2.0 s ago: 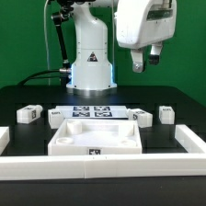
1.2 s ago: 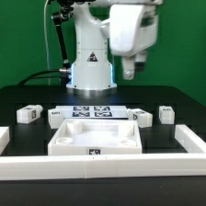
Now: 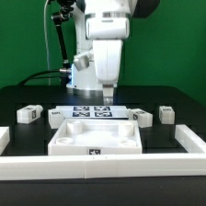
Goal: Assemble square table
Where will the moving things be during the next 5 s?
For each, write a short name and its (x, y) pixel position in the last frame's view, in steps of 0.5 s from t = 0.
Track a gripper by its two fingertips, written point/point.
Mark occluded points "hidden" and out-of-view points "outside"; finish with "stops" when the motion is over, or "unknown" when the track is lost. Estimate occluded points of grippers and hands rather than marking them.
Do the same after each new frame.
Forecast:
white square tabletop: (98, 138) (98, 138) (98, 138) (97, 137) (100, 137) (111, 138) (130, 139) (143, 142) (146, 142) stops
gripper: (108, 106)/(108, 100) (107, 124)/(108, 115) (110, 132)/(111, 121) (110, 127)/(110, 125) (110, 127)/(110, 126) (114, 127)/(114, 126) (136, 128)/(135, 127) (148, 131)/(147, 129) (148, 131)/(147, 129) (148, 134)/(145, 123) (141, 122)/(140, 113)

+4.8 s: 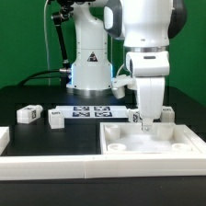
gripper: (147, 131)/(143, 120) (138, 107)/(142, 101) (136, 103)/(146, 97) (143, 102)/(164, 98) (150, 101)/(177, 98) (156, 102)/(185, 100) (155, 102)/(182, 101) (153, 100)/(181, 100) (153, 100)/(180, 100) (155, 104)/(181, 104) (158, 110)/(184, 110)

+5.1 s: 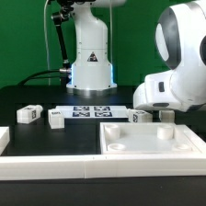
white table leg: (167, 115) (167, 115) (168, 115) (167, 114) (159, 95) (158, 89) (158, 82) (159, 84) (161, 87) (165, 91) (171, 97)
gripper: (158, 112)/(184, 111) (158, 115)/(183, 115) (163, 115)/(176, 115) (162, 114)/(174, 114) (155, 96)/(167, 96) (154, 92)/(167, 91) (151, 77)/(165, 76) (151, 76)/(166, 75) (154, 72)/(169, 71) (157, 77)/(172, 75) (164, 78)/(179, 77)

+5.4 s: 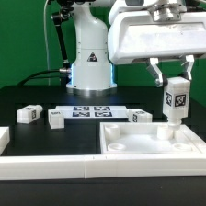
white square tabletop: (146, 142) (146, 142) (146, 142) (146, 142) (146, 142) (145, 142) (145, 142) (144, 142) (140, 143) stops
white table leg: (176, 102) (178, 104) (182, 108) (179, 120) (182, 121) (182, 124) (182, 127) (182, 127) (179, 128) (181, 128) (182, 128)
gripper: (166, 84)/(182, 82) (168, 87)/(184, 86) (172, 92)/(187, 90) (169, 102)/(185, 101) (172, 103)/(187, 101) (172, 106)/(188, 105) (173, 110)/(188, 109) (173, 110)/(188, 109) (169, 110)/(184, 109) (163, 111)/(190, 109) (159, 112)/(193, 109)

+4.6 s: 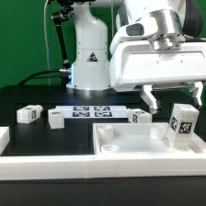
white square tabletop: (139, 143) (139, 143) (139, 143) (139, 143) (139, 143) (139, 143) (139, 143) (139, 143) (140, 143) (146, 143) (147, 143)
gripper: (161, 112)/(192, 109) (159, 112)/(194, 109) (162, 98)/(196, 95) (168, 104)/(202, 97) (170, 106)/(204, 98) (163, 116)/(199, 110) (160, 118)/(196, 112) (168, 116)/(188, 113) (170, 116)/(186, 114) (175, 115)/(193, 114) (173, 115)/(189, 115)

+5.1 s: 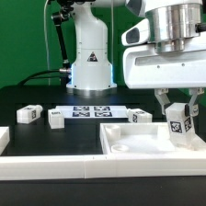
white table leg: (181, 128) (181, 127) (184, 128) (191, 128) (191, 128) (191, 128) (187, 128) stops
gripper: (173, 115)/(188, 116) (175, 113)/(186, 116) (181, 113)/(188, 116) (175, 113)/(203, 117) (174, 114)/outside (168, 116)/outside (174, 117)/(200, 115) (178, 117)/(196, 116) (178, 116)/(195, 117) (183, 115)/(195, 118) (187, 115)/(194, 119)

